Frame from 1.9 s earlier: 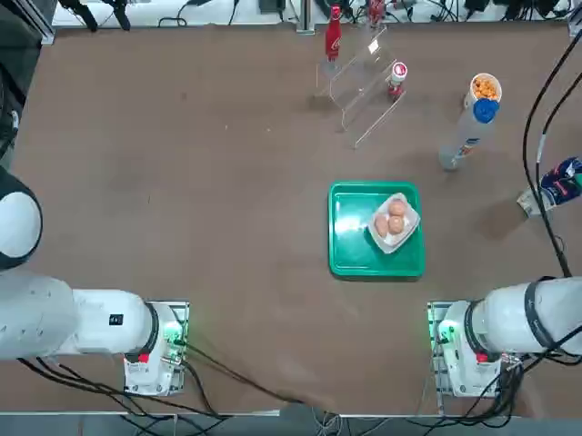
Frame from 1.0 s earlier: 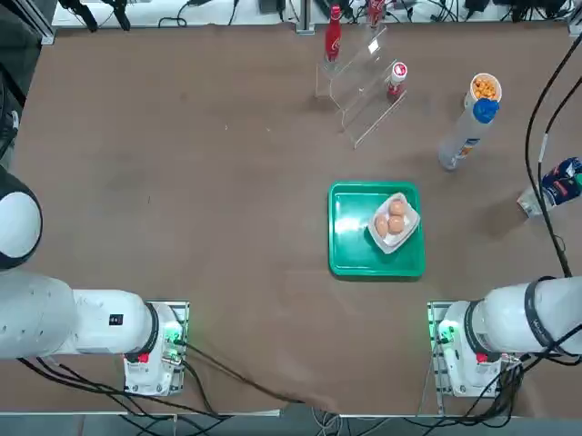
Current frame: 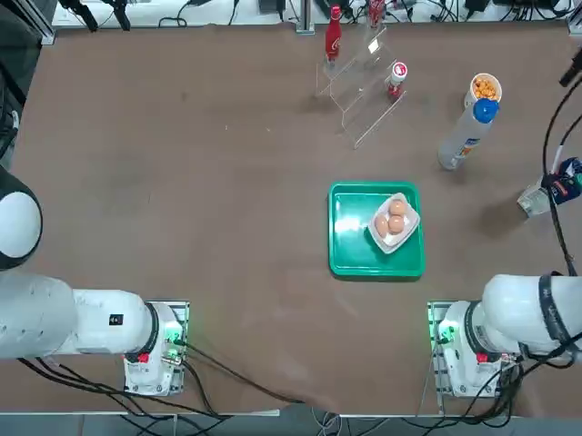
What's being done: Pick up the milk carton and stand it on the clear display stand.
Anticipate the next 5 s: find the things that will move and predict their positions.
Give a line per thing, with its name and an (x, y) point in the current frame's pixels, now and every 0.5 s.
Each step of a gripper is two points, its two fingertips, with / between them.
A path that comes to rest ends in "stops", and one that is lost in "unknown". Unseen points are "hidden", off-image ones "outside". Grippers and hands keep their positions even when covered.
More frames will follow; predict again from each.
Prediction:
milk carton: (554, 187) (554, 187) (554, 187) (554, 187) (554, 187) (554, 187) (554, 187) (555, 183) (560, 167) (566, 133) (565, 88)
right gripper: (563, 84)/(580, 72) (563, 128)/(580, 112) (564, 173)/(578, 153) (561, 181)/(576, 162) (559, 188)/(575, 168) (558, 188)/(574, 168) (558, 188)/(573, 170) (563, 180)/(572, 169) (569, 164)/(577, 152) outside outside

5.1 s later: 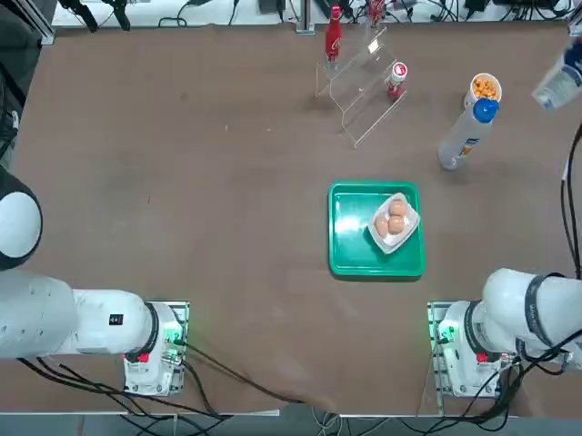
milk carton: (564, 76) (525, 48) (485, 33) (447, 33) (420, 35) (400, 40) (392, 43) (385, 46) (380, 49) (376, 52) (375, 49)
right gripper: outside (515, 15)/(527, 7) (492, 15)/(504, 8) (450, 16)/(464, 9) (421, 19)/(435, 12) (399, 24)/(413, 17) (390, 28)/(405, 21) (381, 32)/(396, 25) (376, 35)/(391, 29) (372, 38)/(387, 33) (368, 33)/(387, 30)

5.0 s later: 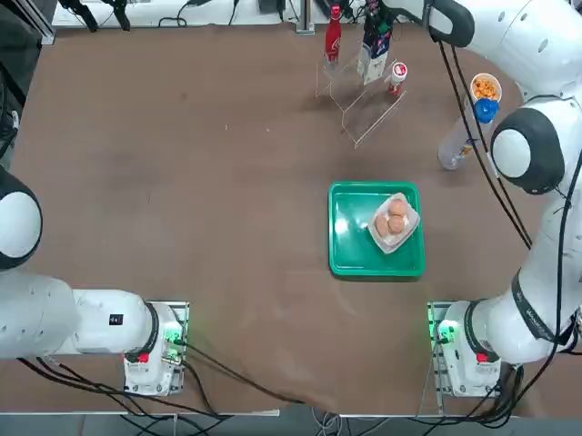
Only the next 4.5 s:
right gripper: (368, 33)/(387, 30) (366, 25)/(390, 24) outside outside outside outside outside (494, 38)/(528, 35) (511, 31)/(546, 34) (517, 27)/(551, 30)

